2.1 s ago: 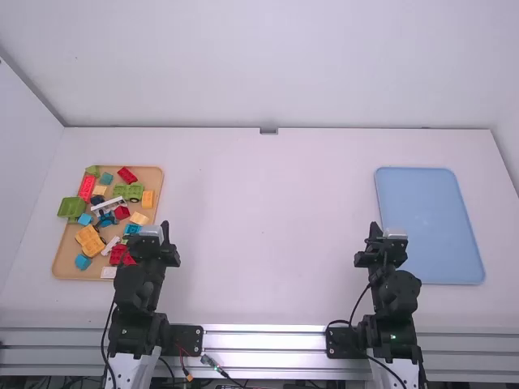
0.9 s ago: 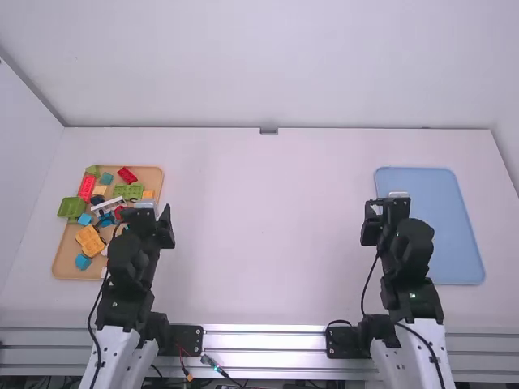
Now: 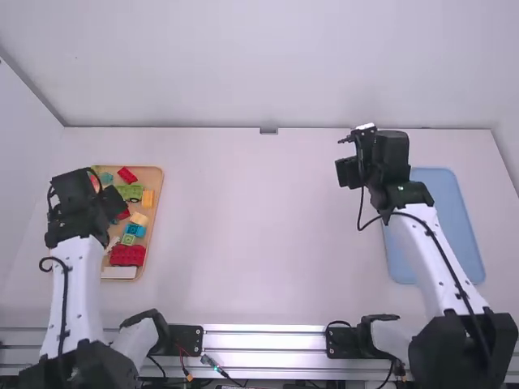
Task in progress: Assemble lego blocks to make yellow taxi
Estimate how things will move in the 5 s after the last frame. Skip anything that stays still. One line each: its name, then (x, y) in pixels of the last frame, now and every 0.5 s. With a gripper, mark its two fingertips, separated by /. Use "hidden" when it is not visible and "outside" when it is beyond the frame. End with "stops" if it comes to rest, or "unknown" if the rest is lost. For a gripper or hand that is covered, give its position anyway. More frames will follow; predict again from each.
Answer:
yellow wheeled car base: hidden (91, 241) (91, 241) (91, 241) (92, 242) (94, 243) (96, 242) (137, 220) (205, 186) (233, 195) (251, 214)
robot's left gripper: (82, 217)/(113, 198) (62, 250)/(91, 225) (70, 244)/(95, 227) (82, 241)/(107, 225) (84, 249)/(109, 234) (86, 255)/(111, 239) (95, 250)/(110, 239) (87, 228)/(102, 216) (184, 180)/(201, 186) (251, 217)/(254, 233) (264, 232)/(262, 248)
robot's right gripper: (339, 163)/(371, 153) (331, 153)/(365, 140) (330, 153)/(364, 140) (328, 153)/(362, 140) (328, 153)/(362, 140) (328, 151)/(362, 138) (327, 151)/(362, 138) (327, 152)/(362, 138) (327, 150)/(362, 139) (340, 150)/(378, 143) (341, 148)/(379, 141)

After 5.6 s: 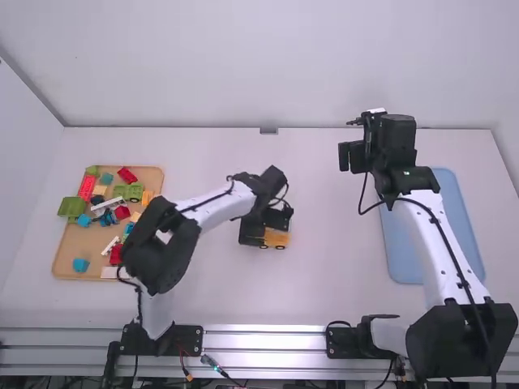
robot's left gripper: (257, 215)/(253, 245) (166, 159)/(194, 173) (93, 180)/(122, 164) (88, 182)/(112, 161) (89, 194)/(111, 172) (92, 189)/(106, 173) (93, 195)/(103, 182) (93, 197)/(103, 185) (98, 195)/(102, 188) (95, 194)/(100, 188) (104, 173)/(109, 169)

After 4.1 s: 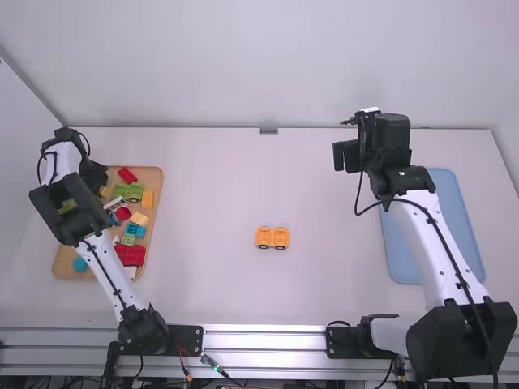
pale yellow lego block: (100, 191) (94, 187) hidden (174, 148) (179, 157) hidden hidden hidden (224, 220) (229, 229) (232, 234)
robot's left gripper: (98, 194)/(102, 189) (91, 191)/(95, 186) (121, 165)/(126, 161) (167, 151)/(173, 148) (173, 158)/(179, 155) (181, 180)/(187, 175) (197, 214)/(201, 208) (212, 230)/(214, 223) (218, 234)/(220, 228) (229, 239)/(230, 232) (229, 246)/(233, 224)

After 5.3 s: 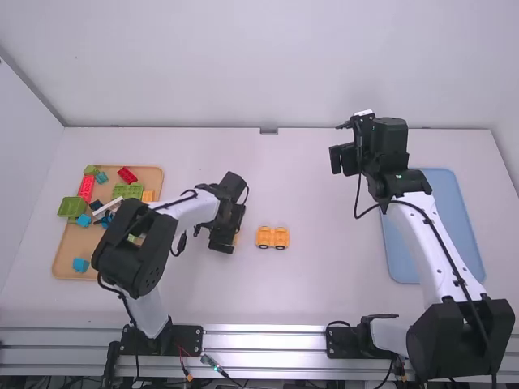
pale yellow lego block: (231, 236) (231, 236) (231, 236) (231, 236) (231, 236) (231, 236) (231, 235) (232, 233) (232, 230) (235, 222) (242, 220)
robot's left gripper: (228, 250)/(237, 221) (220, 205)/(251, 194) (226, 184)/(228, 215) (225, 190)/(217, 222) (236, 197)/(231, 230) (237, 215)/(229, 246) (237, 208)/(232, 238) (236, 219)/(233, 243) (235, 226)/(234, 233) (236, 218)/(237, 224) (243, 216)/(244, 222)
robot's right gripper: (331, 149)/(367, 139) (331, 150)/(367, 140) (331, 152)/(367, 141) (320, 165)/(351, 149) (291, 214)/(305, 184) (278, 239)/(283, 208) (278, 244)/(283, 213) (275, 251)/(277, 220) stops

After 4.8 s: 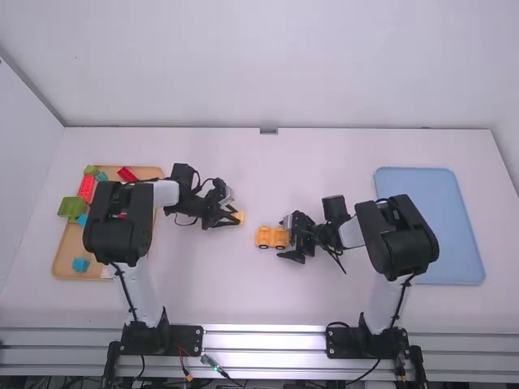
pale yellow lego block: (237, 218) (250, 224) (259, 230) (264, 234) stops
robot's left gripper: (238, 215)/(238, 220) (255, 219)/(255, 226) (259, 223)/(259, 230) (265, 230)/(265, 237) (264, 230)/(264, 237) (268, 232)/(268, 240) (267, 232)/(267, 239) (265, 231)/(265, 238) (263, 220)/(264, 245) (266, 221)/(266, 222) (264, 233)/(264, 233)

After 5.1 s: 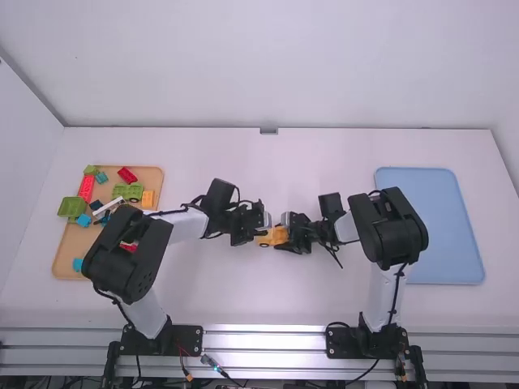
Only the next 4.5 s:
robot's left gripper: (266, 233)/(266, 233) (264, 235)/(264, 235) (263, 236)/(263, 236) (266, 236)/(266, 236) (262, 237)/(262, 237) (207, 169)/(222, 194) (164, 174)/(192, 181) (99, 192)/(135, 185) (114, 201)/(145, 192) (121, 207)/(147, 188)
robot's right gripper: (274, 246)/(275, 229) (274, 246)/(275, 229) (273, 246)/(274, 230) (274, 247)/(275, 230) (274, 246)/(274, 230) (274, 250)/(276, 221) (290, 246)/(300, 219) (304, 225)/(319, 196) (307, 214)/(324, 185) (307, 208)/(326, 180)

